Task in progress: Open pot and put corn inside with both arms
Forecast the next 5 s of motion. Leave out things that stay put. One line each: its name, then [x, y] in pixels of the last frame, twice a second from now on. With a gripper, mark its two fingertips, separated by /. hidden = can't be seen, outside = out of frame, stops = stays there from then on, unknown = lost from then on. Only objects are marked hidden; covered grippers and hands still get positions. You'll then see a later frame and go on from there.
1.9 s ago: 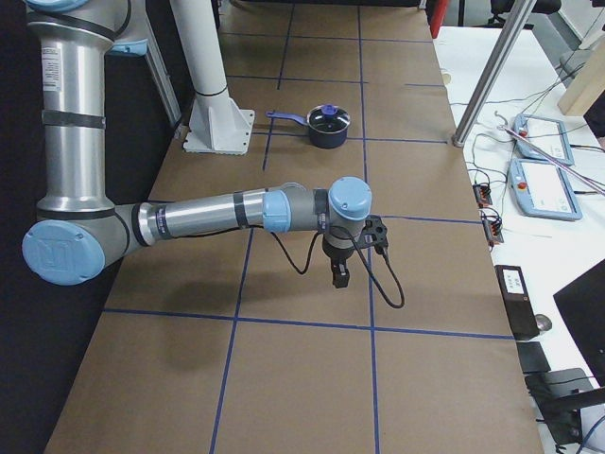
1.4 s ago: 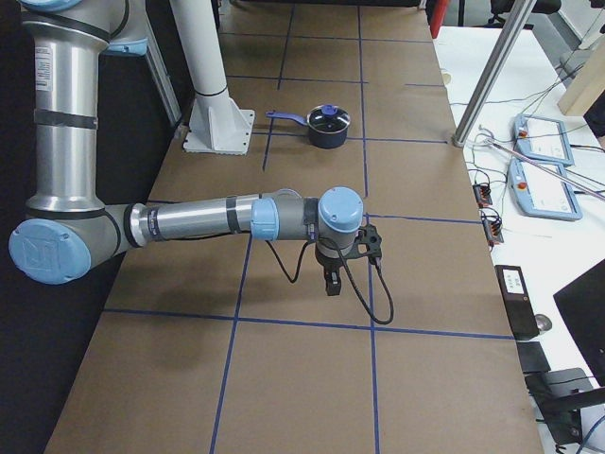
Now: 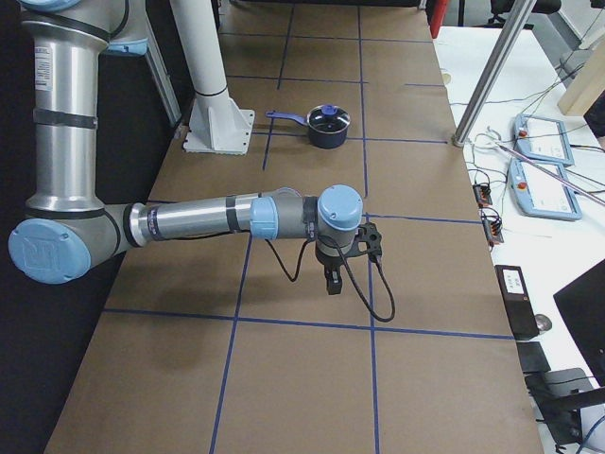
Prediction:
glass lid with blue knob: [328, 117] [328, 117] [328, 117] [328, 117] [328, 117] [328, 117] [328, 115] [327, 103] [327, 91] [326, 81] [325, 89]
robot's left gripper: outside [338, 3]/[335, 9] [326, 45]/[325, 52] [322, 87]/[321, 97] [325, 99]/[327, 110] [330, 104]/[333, 116] [331, 106]/[334, 119] [330, 108]/[333, 117] [332, 84]/[333, 92] [330, 74]/[330, 82] [329, 84]/[329, 91]

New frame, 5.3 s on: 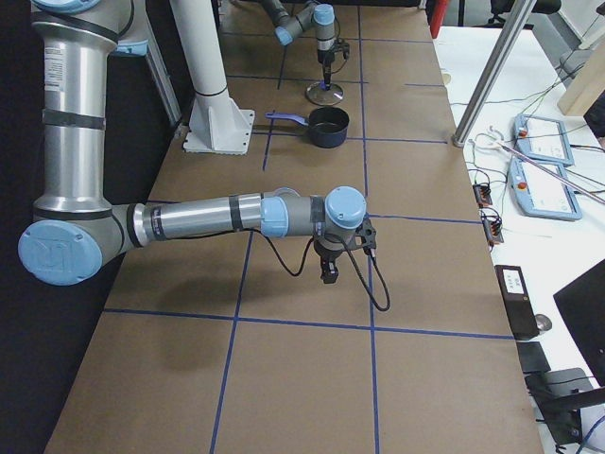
yellow corn cob: hidden hidden [296, 221] [296, 221] [296, 218] [295, 214] [301, 187] [316, 134] [323, 119] [328, 116] hidden
robot's left gripper: [329, 83]/[329, 91] [330, 68]/[330, 77] [328, 49]/[329, 57] [326, 44]/[327, 52] stops
robot's right gripper: [319, 246]/[325, 276] [318, 222]/[319, 250] [316, 207]/[314, 231] [303, 204]/[299, 226] [298, 213]/[295, 231] [295, 219]/[294, 228] [301, 180]/[301, 189] [316, 125]/[315, 133] [325, 115]/[324, 123] [328, 116]/[327, 123] [327, 111]/[325, 128]

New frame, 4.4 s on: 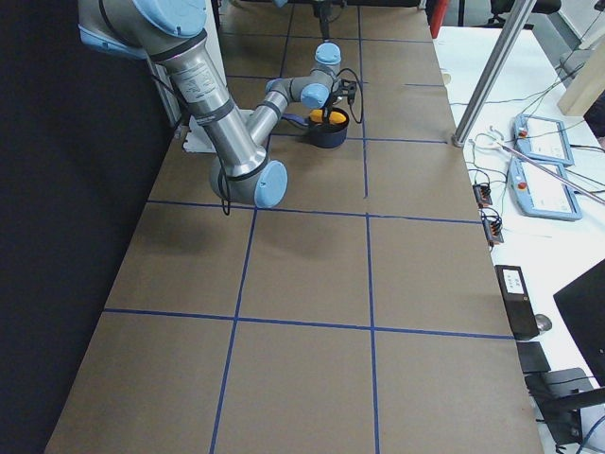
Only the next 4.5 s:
robot's left gripper: [328, 42]/[329, 49] [328, 42]/[329, 50] [332, 35]/[330, 45] [349, 11]/[342, 20] outside outside outside outside outside outside
robot's right gripper: [328, 115]/[327, 123] [327, 111]/[325, 127] [334, 123]/[330, 142] [334, 170]/[332, 193] [325, 237]/[328, 267] [312, 272]/[317, 305] stops

